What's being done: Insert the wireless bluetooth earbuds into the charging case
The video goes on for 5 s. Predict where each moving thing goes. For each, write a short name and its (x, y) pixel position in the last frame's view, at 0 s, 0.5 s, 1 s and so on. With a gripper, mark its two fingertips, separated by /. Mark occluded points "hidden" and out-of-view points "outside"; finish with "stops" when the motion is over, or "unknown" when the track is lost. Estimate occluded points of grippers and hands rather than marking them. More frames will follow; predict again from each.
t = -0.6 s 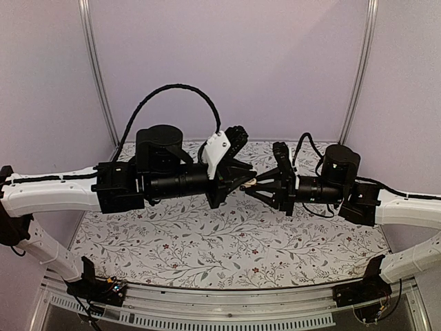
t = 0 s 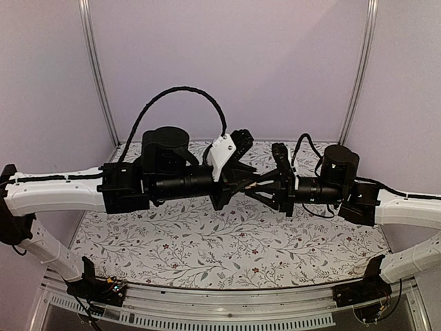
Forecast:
pale pink earbud charging case: (249, 181) (251, 180) (253, 179) (253, 178) (251, 180) (249, 182) (246, 184) (243, 186) (240, 187) (239, 189) (238, 191)
robot's left gripper: (256, 173)/(258, 176) (257, 172)/(259, 175) (257, 170)/(259, 173) (255, 172)/(258, 177) (253, 168)/(258, 177) (251, 173)/(257, 184) (251, 173)/(258, 186) (248, 167)/(255, 181) (236, 173)/(240, 180) (241, 187)/(242, 192) (241, 184)/(243, 189)
robot's right gripper: (246, 191)/(247, 185) (247, 190)/(249, 184) (250, 187)/(251, 181) (250, 187)/(252, 182) (251, 187)/(252, 181) (246, 193)/(247, 187) (244, 194)/(244, 189) (243, 196)/(244, 191) (243, 196)/(244, 191) (241, 199)/(242, 194) (241, 201)/(242, 196)

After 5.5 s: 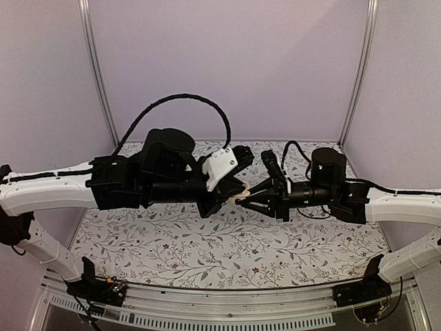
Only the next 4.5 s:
pale pink earbud charging case: (238, 192) (239, 192) (239, 196) (238, 200) (234, 193) (207, 187) (194, 195) stops
robot's left gripper: (242, 186)/(244, 189) (228, 169)/(235, 183) (219, 178)/(228, 210) (233, 197)/(237, 227) (216, 177)/(227, 207) (158, 157)/(182, 165) (150, 166)/(174, 170) (143, 165)/(166, 168) (152, 160)/(175, 161) (159, 169)/(183, 168)
robot's right gripper: (242, 202)/(242, 197) (243, 201)/(243, 195) (244, 205)/(243, 199) (243, 205)/(242, 200) (240, 200)/(240, 196) (208, 191)/(210, 190) (196, 201)/(198, 200) (194, 198)/(204, 195) (226, 181)/(241, 179) (280, 158)/(296, 156)

